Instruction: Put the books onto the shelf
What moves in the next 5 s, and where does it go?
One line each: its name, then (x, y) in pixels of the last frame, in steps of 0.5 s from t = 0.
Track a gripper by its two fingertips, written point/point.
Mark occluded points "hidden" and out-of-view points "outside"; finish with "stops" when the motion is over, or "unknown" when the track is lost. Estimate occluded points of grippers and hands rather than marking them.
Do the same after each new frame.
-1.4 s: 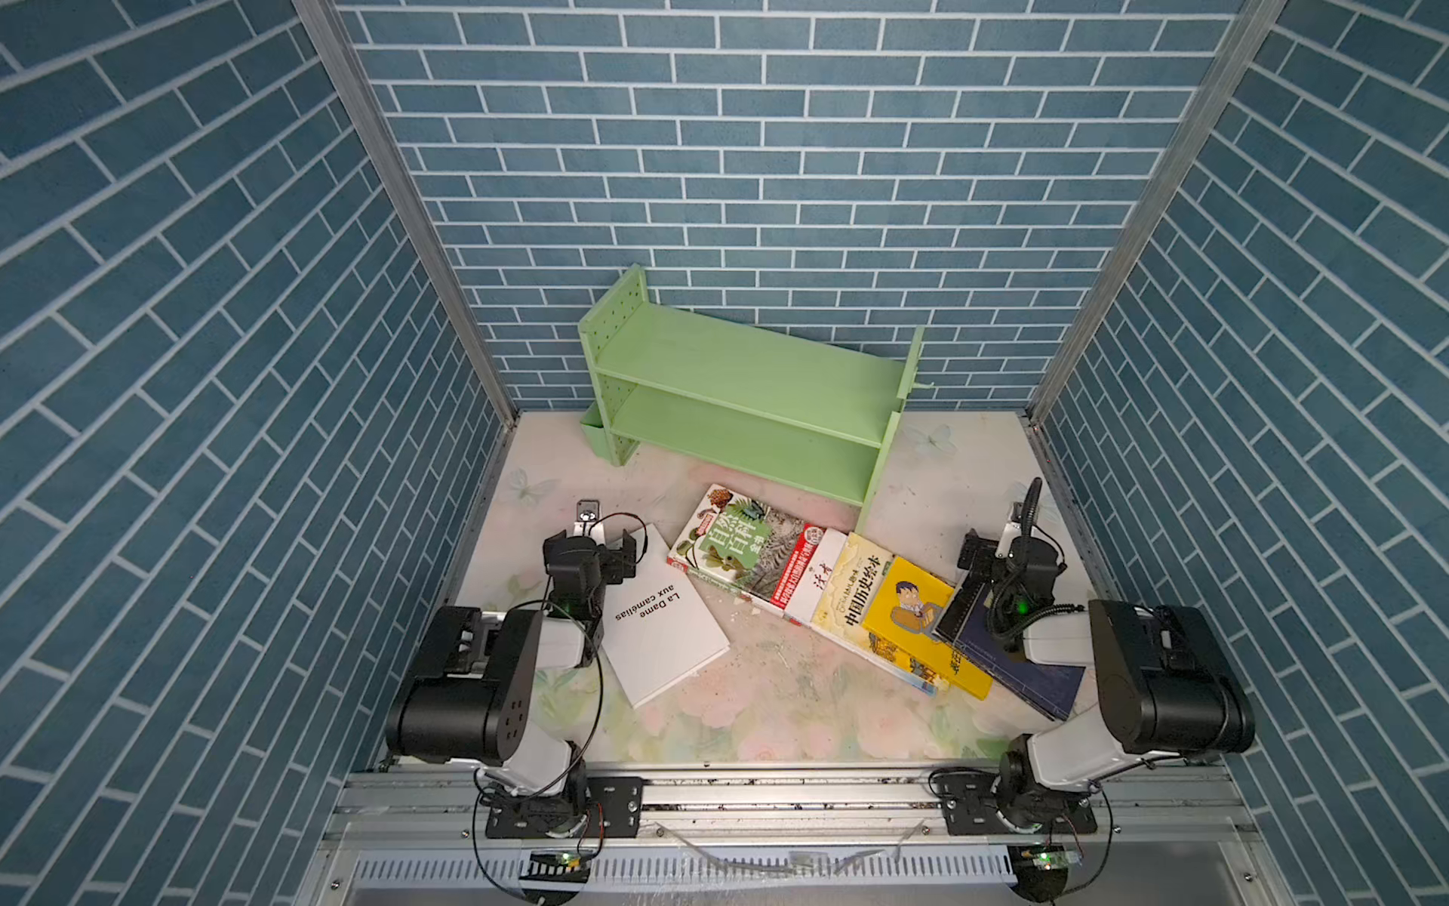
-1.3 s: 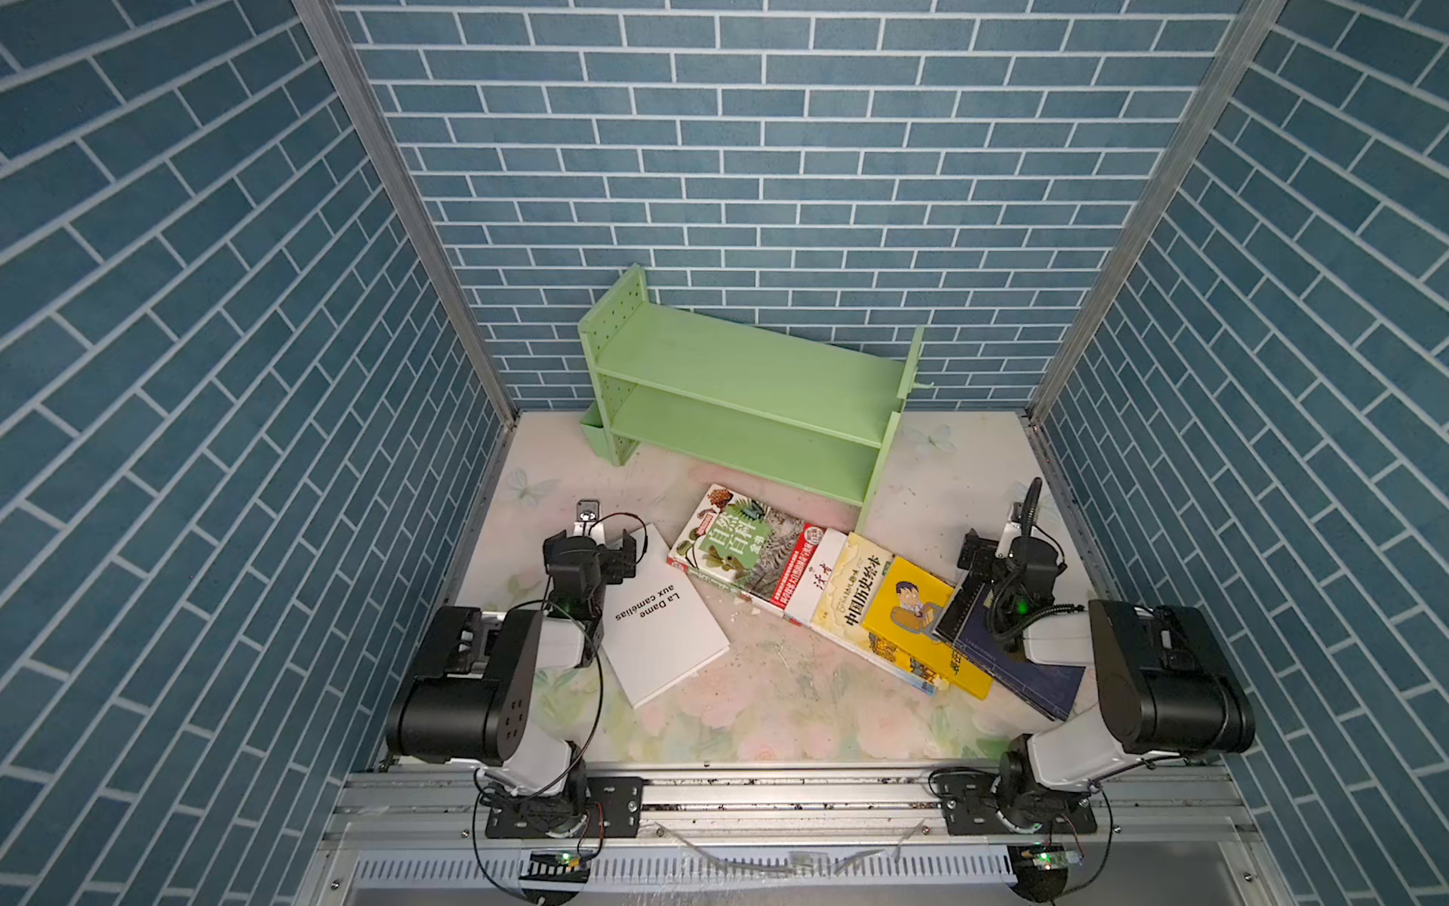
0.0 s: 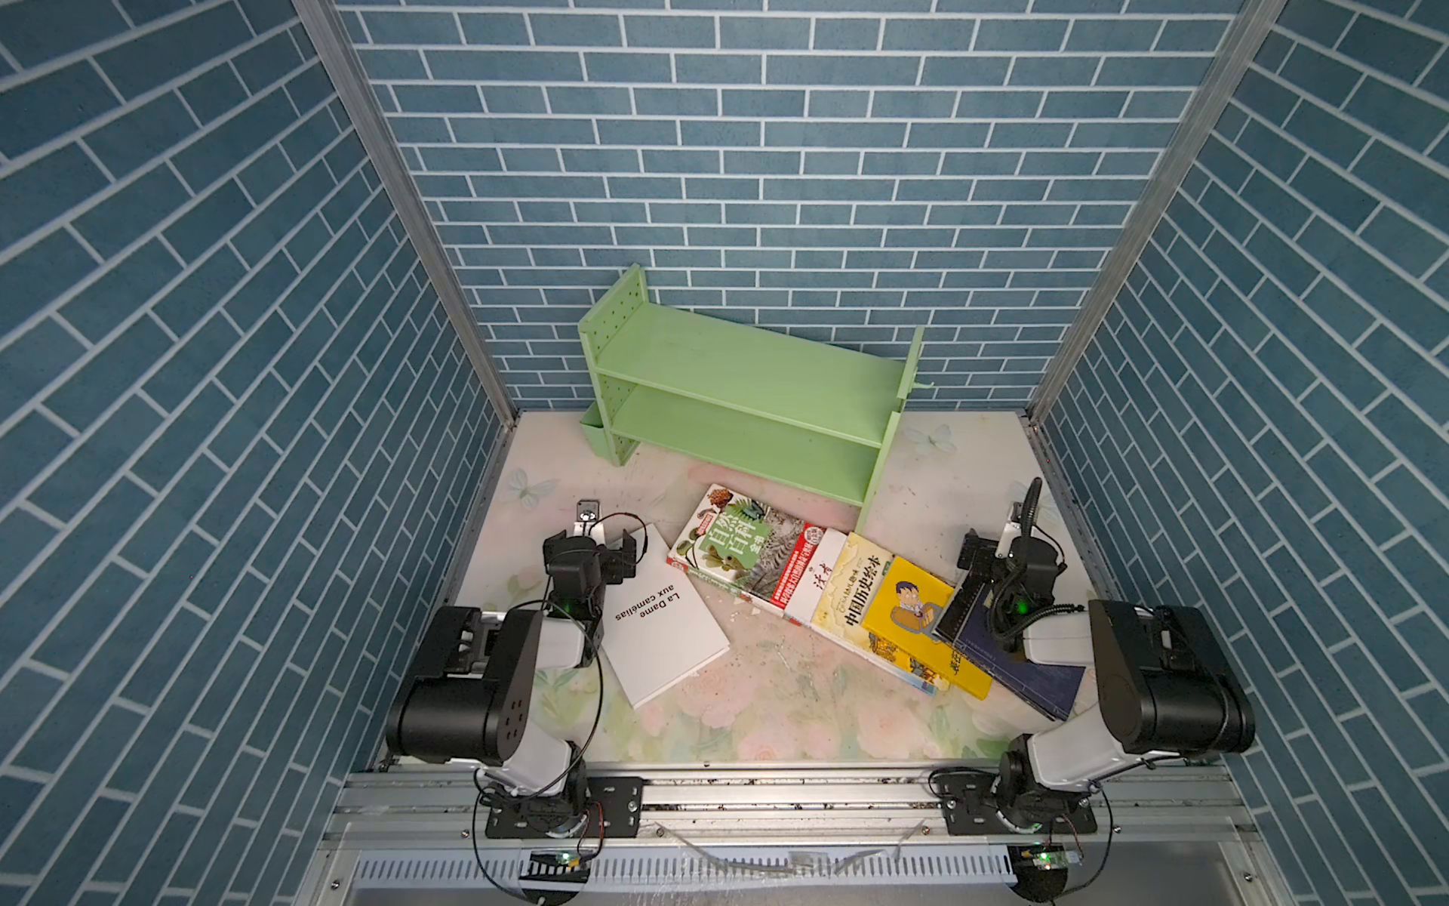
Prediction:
white book: (645, 612) (645, 612) (645, 612) (645, 612) (645, 612) (645, 612) (645, 612) (645, 612) (646, 608) (650, 591) (652, 575)
robot's left gripper: (569, 533)/(625, 534) (569, 533)/(625, 534) (559, 481)/(621, 475) (683, 543)/(728, 533) (677, 573)/(721, 551) (571, 633)/(625, 597) (578, 693)/(626, 651) (594, 688)/(636, 644) (612, 679)/(647, 633) (629, 614)/(656, 576) (632, 598)/(655, 562)
robot's right gripper: (973, 533)/(1029, 543) (972, 533)/(1028, 543) (994, 474)/(1052, 491) (860, 541)/(895, 561) (807, 525)/(834, 545) (722, 539)/(765, 542) (685, 586)/(729, 580) (672, 604)/(714, 597) (653, 609)/(694, 601) (662, 582)/(697, 580) (666, 573)/(699, 573)

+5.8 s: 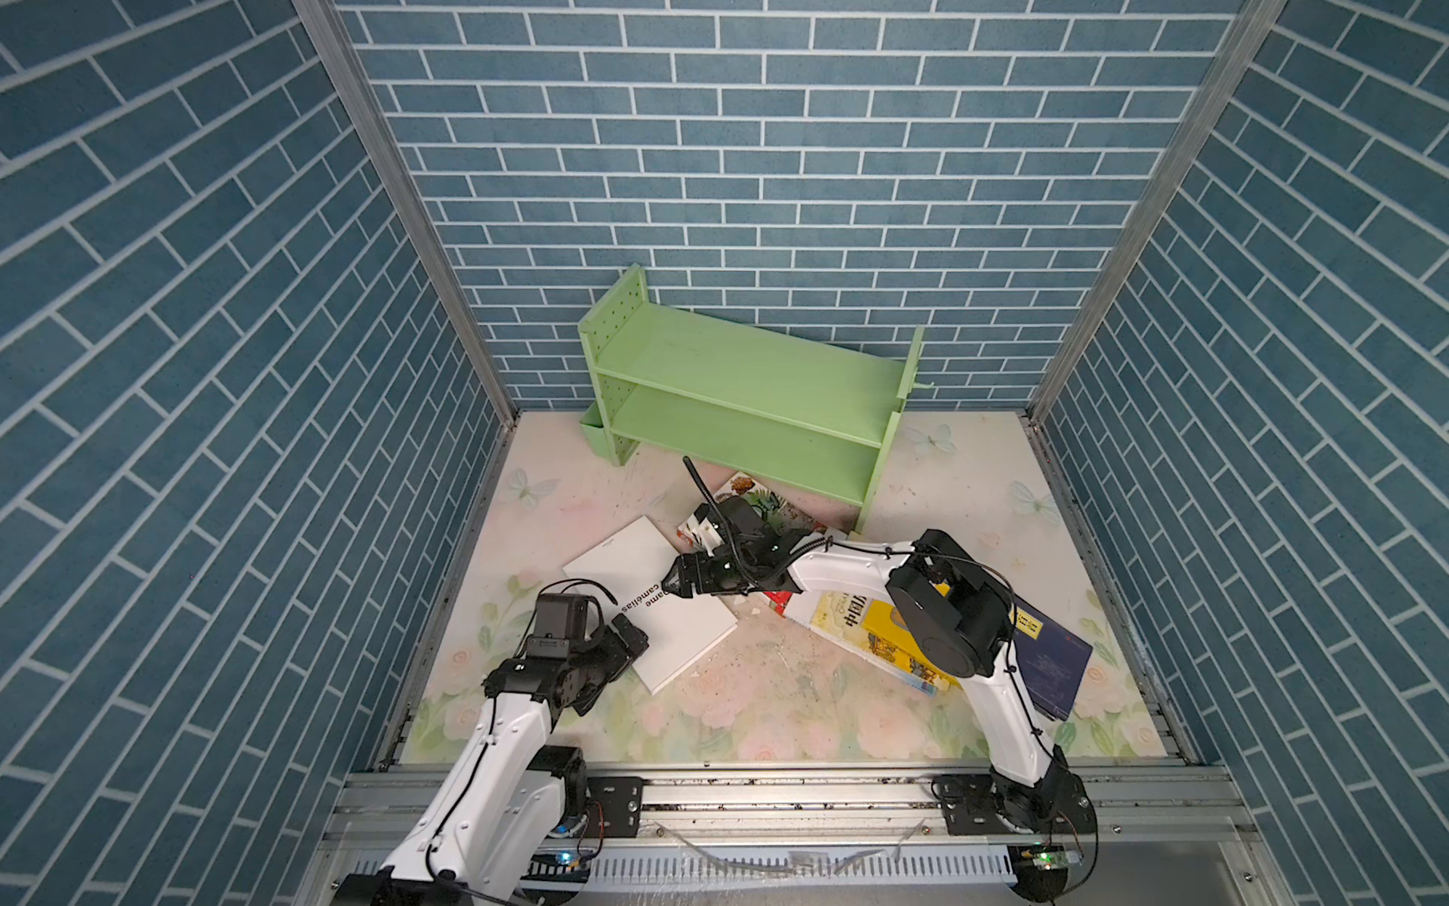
white book: (648, 600) (653, 605) (659, 609) (652, 602) (659, 591) (657, 582) (658, 578) (648, 530) (632, 462) (620, 364) (651, 299)
robot's left gripper: (606, 680)/(647, 637) (620, 664)/(652, 619) (624, 658)/(655, 615) (622, 643)/(653, 602) (638, 638)/(657, 599) (649, 608)/(656, 583) (651, 611)/(656, 597) (641, 590)/(648, 581) (616, 516)/(627, 511) (626, 426)/(638, 426) (649, 363)/(664, 365)
robot's right gripper: (662, 589)/(697, 587) (667, 602)/(696, 601) (704, 603)/(709, 604) (704, 589)/(705, 589) (710, 576)/(710, 576) (710, 576)/(711, 576) (713, 572)/(718, 577) (715, 539)/(730, 554) (736, 496)/(754, 504) (755, 488)/(782, 495) (780, 463)/(809, 475)

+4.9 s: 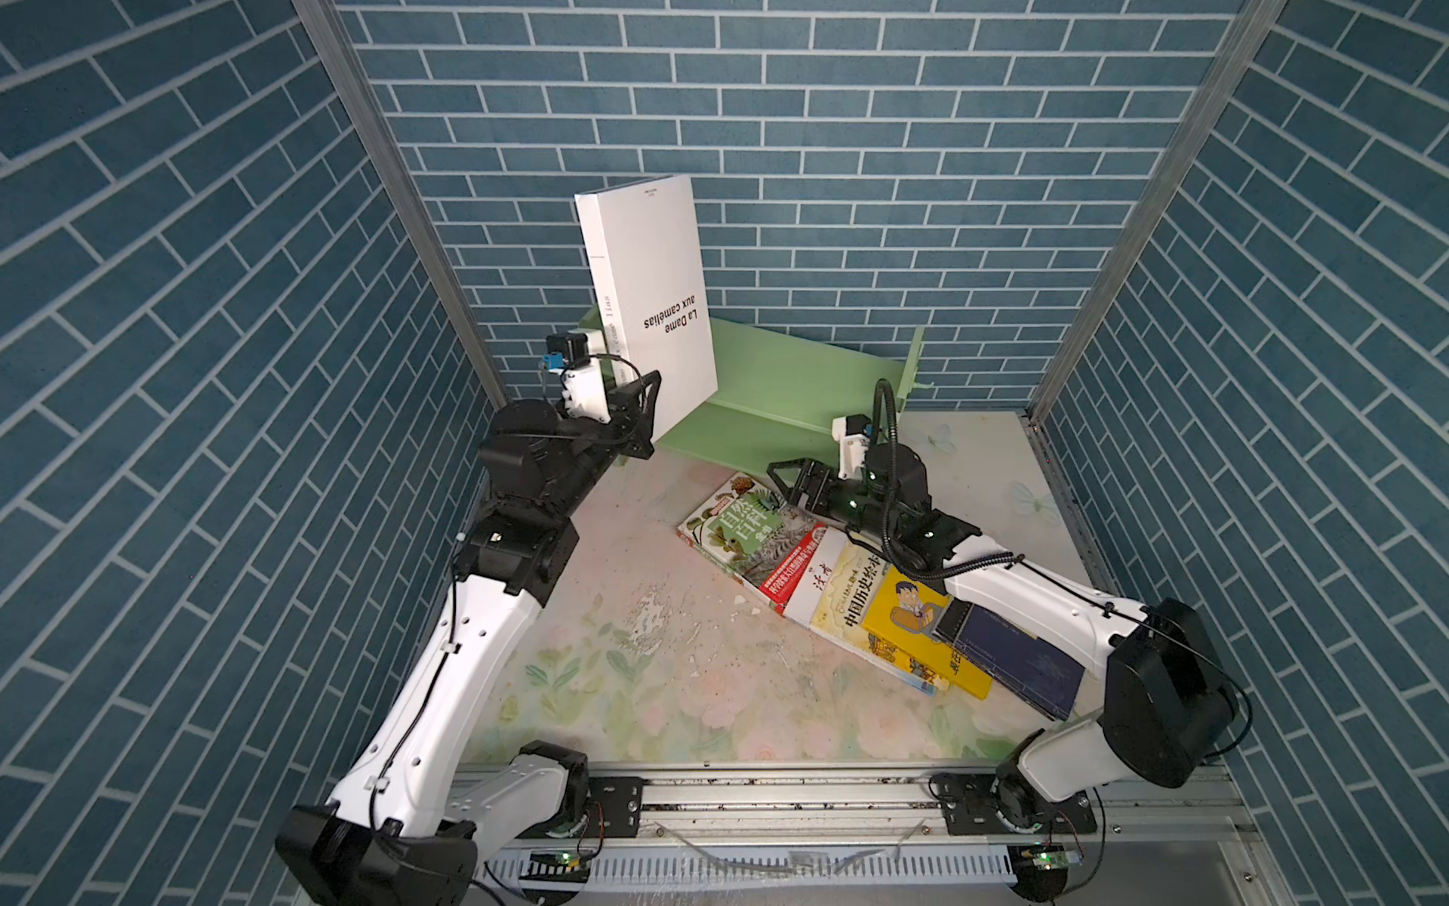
white book: (648, 306) (664, 270) (667, 264) (666, 265) (666, 272) (661, 274) (657, 274) (645, 276) stops
green shelf: (749, 399) (751, 397) (774, 398) (801, 401) (804, 401) (801, 401) stops
robot's left gripper: (645, 374)/(660, 376) (658, 332)/(674, 334) (663, 323)/(678, 324) (666, 325)/(681, 326) (668, 337)/(682, 337) (659, 346)/(679, 345) (639, 356)/(684, 352) (599, 338)/(661, 334) (586, 299)/(654, 305) (610, 304)/(664, 307) (627, 299)/(656, 301)
robot's right gripper: (771, 467)/(800, 478) (792, 445)/(819, 458) (828, 437)/(856, 451) (862, 429)/(890, 445) (823, 438)/(853, 448) (756, 364)/(786, 367) (702, 375)/(731, 374) (705, 378)/(735, 378) (728, 387)/(760, 385) (743, 406)/(776, 404) (748, 404)/(782, 402)

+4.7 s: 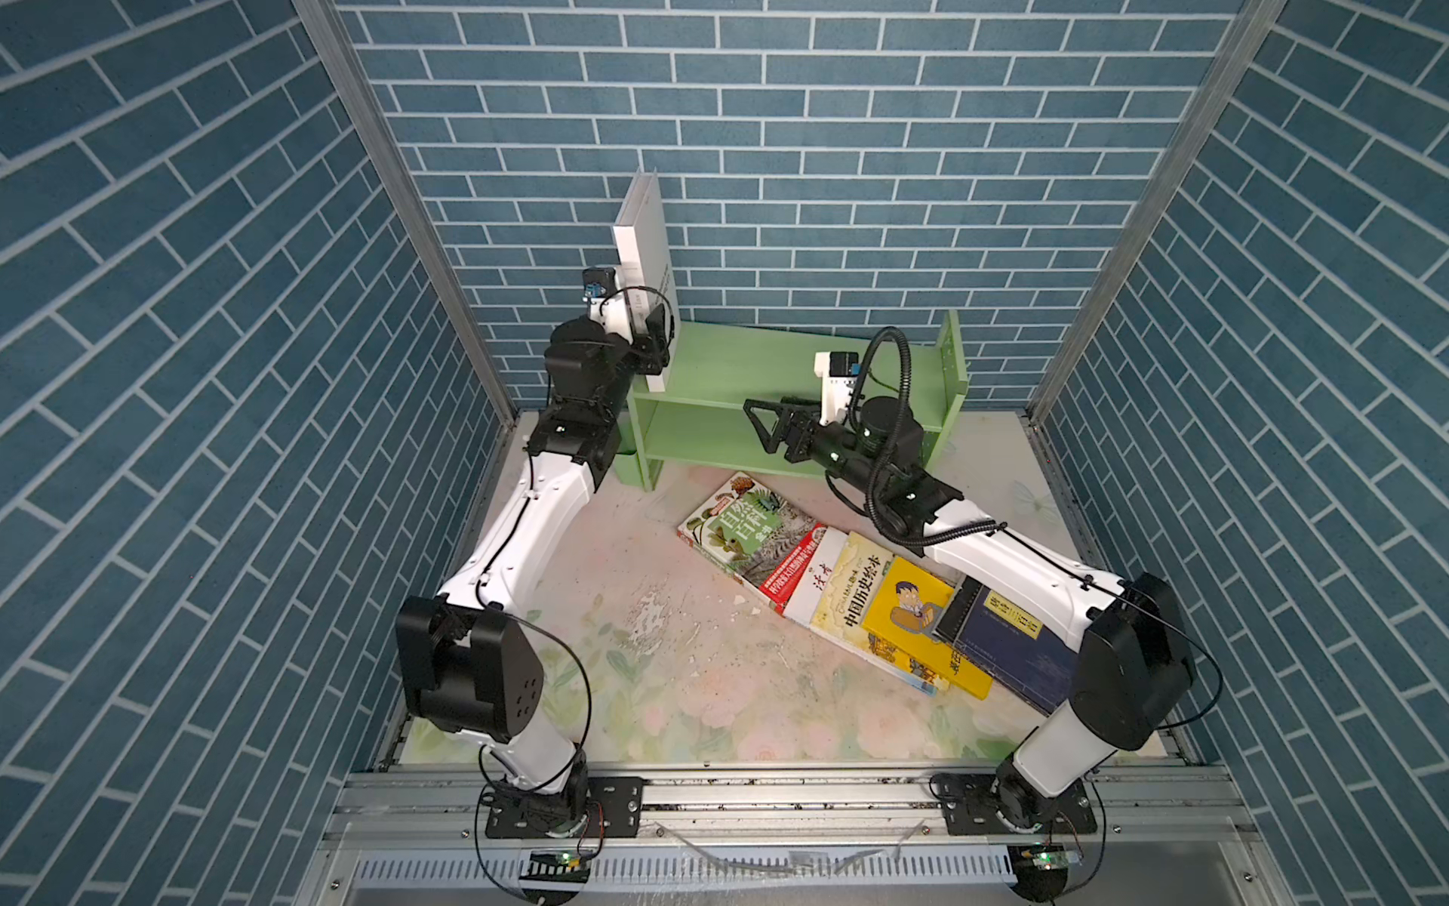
robot's left gripper: (619, 305)/(662, 308) (626, 296)/(653, 298) (624, 301)/(647, 304) (626, 302)/(644, 305) (619, 304)/(638, 304) (617, 305)/(635, 305) (612, 310)/(638, 310) (599, 307)/(643, 308) (589, 313)/(647, 314) (577, 418)/(638, 405) (652, 554)/(702, 536)
robot's right gripper: (747, 403)/(781, 401) (748, 409)/(782, 407) (751, 411)/(786, 410) (754, 413)/(789, 412) (754, 416)/(790, 415) (755, 416)/(790, 416) (756, 415)/(792, 415) (756, 416)/(792, 416) (759, 424)/(796, 423) (788, 481)/(834, 475) (787, 547)/(835, 537)

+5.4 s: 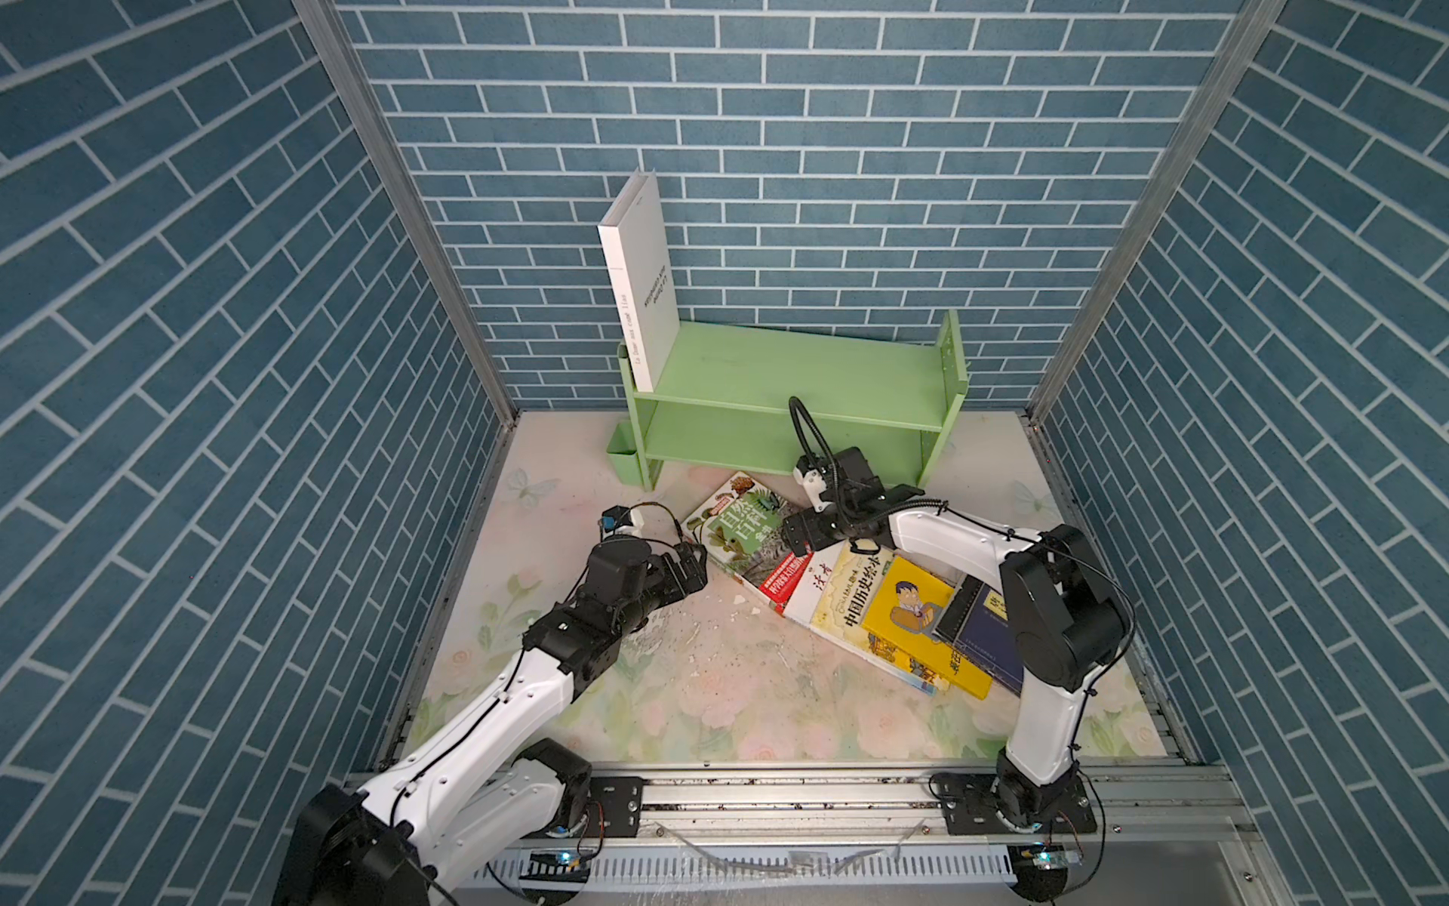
green and red book: (752, 539) (752, 539) (733, 548) (714, 556) (705, 558) (704, 556) (703, 551) (702, 546) (699, 545) (695, 549) (691, 555)
robot's left gripper: (657, 570)/(705, 551) (684, 596)/(730, 577) (692, 602)/(735, 577) (665, 605)/(703, 570) (641, 642)/(679, 603) (668, 613)/(704, 578) (678, 600)/(707, 566) (676, 585)/(699, 549) (686, 576)/(698, 540) (689, 579)/(700, 554) (688, 586)/(696, 573)
robot's right gripper: (782, 538)/(824, 519) (781, 545)/(818, 522) (774, 545)/(807, 522) (735, 563)/(766, 541) (720, 560)/(760, 549) (716, 532)/(756, 528) (713, 541)/(748, 541) (709, 533)/(740, 536) (706, 532)/(735, 536) (701, 535)/(729, 540) (697, 538)/(725, 544)

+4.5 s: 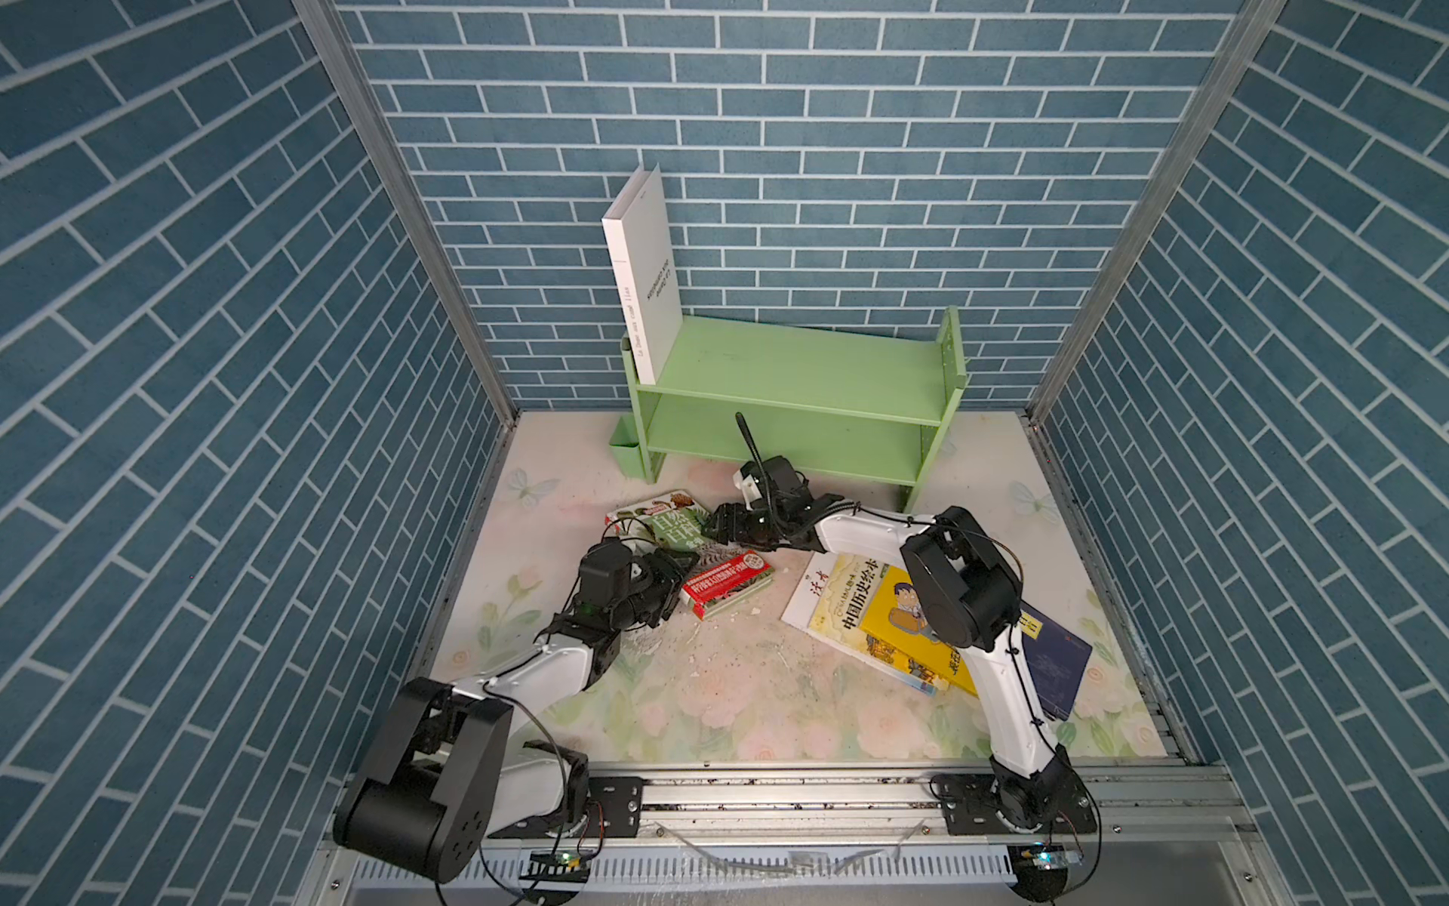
green and red book: (695, 550) (690, 555) (686, 543) (693, 519) (724, 470) (740, 388) (745, 309) (749, 252) (739, 261) (723, 278) (704, 288)
robot's left gripper: (689, 580)/(700, 556) (688, 585)/(696, 573) (670, 566)/(684, 560) (658, 519)/(675, 522) (679, 488)/(695, 492) (690, 408)/(706, 414) (697, 339)/(715, 343) (711, 285)/(729, 290) (708, 297)/(725, 301) (696, 318)/(713, 321) (686, 330)/(704, 333)
robot's right gripper: (701, 535)/(729, 541) (697, 538)/(725, 544) (692, 519)/(723, 518) (719, 487)/(756, 480) (775, 439)/(823, 429) (781, 430)/(832, 419) (747, 361)/(799, 352) (740, 337)/(784, 340) (727, 326)/(767, 333) (726, 327)/(764, 337) (722, 333)/(754, 345)

